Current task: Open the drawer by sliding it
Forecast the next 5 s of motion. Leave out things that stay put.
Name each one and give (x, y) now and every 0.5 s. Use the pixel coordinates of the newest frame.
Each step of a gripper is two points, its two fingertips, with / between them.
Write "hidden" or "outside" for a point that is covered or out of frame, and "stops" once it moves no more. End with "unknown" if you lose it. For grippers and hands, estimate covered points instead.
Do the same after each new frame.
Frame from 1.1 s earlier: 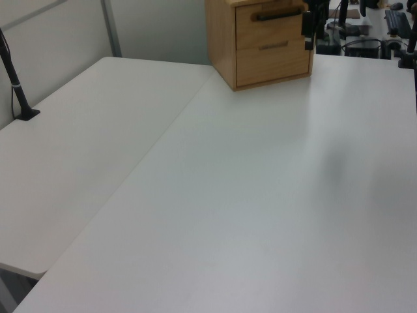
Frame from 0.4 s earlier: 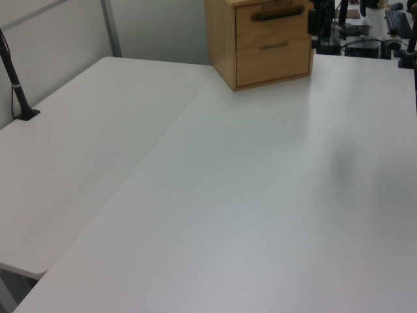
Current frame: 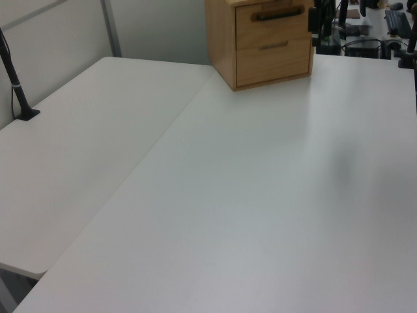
wooden drawer with black handle: (272, 23) (272, 23) (272, 23) (272, 23) (272, 23) (272, 23) (272, 23) (273, 23) (281, 29) (284, 31) (284, 31)
black robot gripper: (316, 46)/(327, 35) (316, 43)/(326, 32) (305, 44)/(311, 33) (284, 31)/(291, 22) (271, 25)/(278, 23) (270, 26)/(278, 25) (272, 22)/(279, 23) (272, 22)/(280, 23) (280, 25)/(288, 25) (288, 25)/(296, 23) (291, 27)/(299, 24)

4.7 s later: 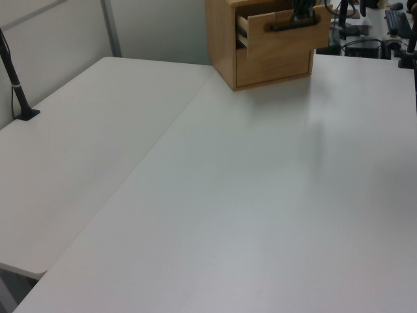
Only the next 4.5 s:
wooden drawer with black handle: (284, 31) (284, 31) (283, 30) (283, 30) (287, 33) (292, 38) (295, 41) stops
black robot gripper: (291, 24)/(299, 22) (290, 28)/(298, 25) (289, 30)/(296, 27) (286, 29)/(294, 27) (291, 33)/(299, 30) (297, 41)/(306, 35) (302, 53)/(310, 43) (305, 61)/(314, 49) (309, 64)/(318, 51) (311, 65)/(322, 52)

